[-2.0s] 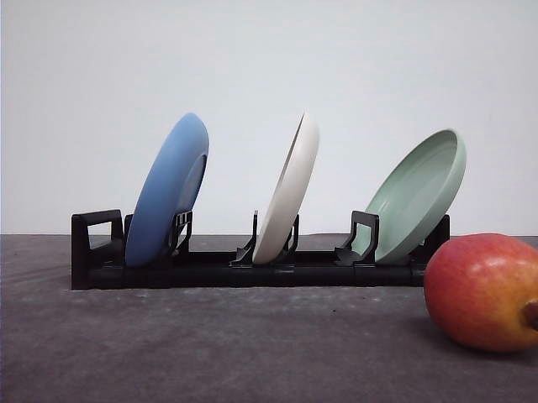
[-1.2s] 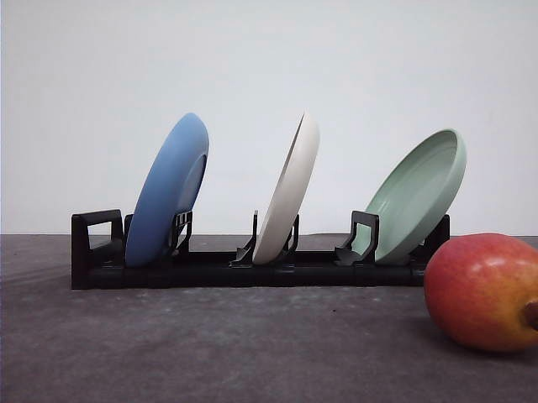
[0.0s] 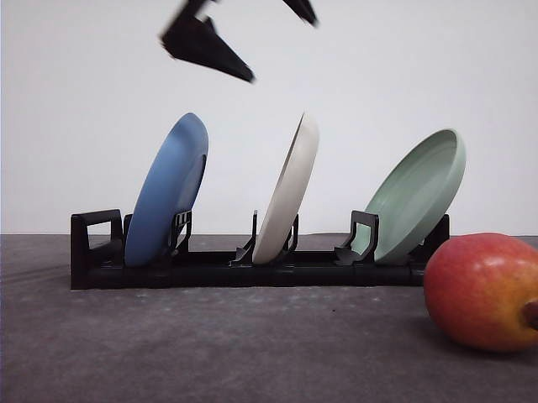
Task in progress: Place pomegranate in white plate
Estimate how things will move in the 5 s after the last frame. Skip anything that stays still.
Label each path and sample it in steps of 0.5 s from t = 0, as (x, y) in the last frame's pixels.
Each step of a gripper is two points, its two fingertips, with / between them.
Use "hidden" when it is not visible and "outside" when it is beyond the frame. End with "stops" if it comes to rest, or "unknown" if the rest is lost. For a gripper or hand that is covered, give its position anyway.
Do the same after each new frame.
white plate: (287, 189) (287, 189) (287, 189) (286, 178) (282, 54) (181, 69) (166, 175) (186, 301) (187, 344) stops
robot's left gripper: (266, 68)/(307, 26) (292, 146)/(338, 127) (328, 153)/(330, 152) (326, 144)/(326, 144) outside outside (208, 161)/(208, 161) (237, 344)/(237, 344) (218, 346)/outside (206, 92)/(280, 66) outside
robot's right gripper: outside outside outside outside outside outside outside outside outside outside (447, 89)/(508, 142)

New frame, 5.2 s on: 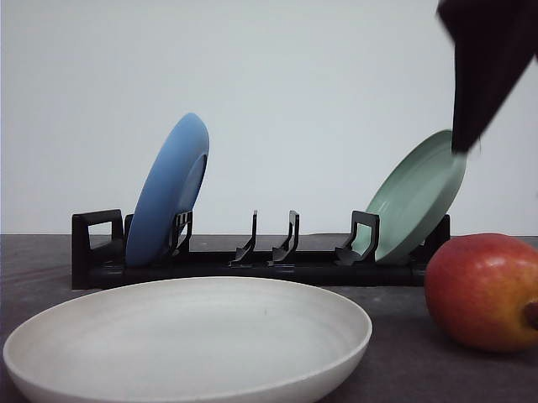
red pomegranate: (488, 292) (490, 292) (413, 237) (291, 237) (196, 299) (186, 297) (188, 298) (190, 298) (192, 300) stops
robot's right gripper: (448, 151)/(518, 187) (424, 276)/(497, 295) (409, 271)/(446, 281) (162, 260)/(210, 273) (129, 329)/(200, 329) (123, 310)/(222, 316) outside outside outside stops

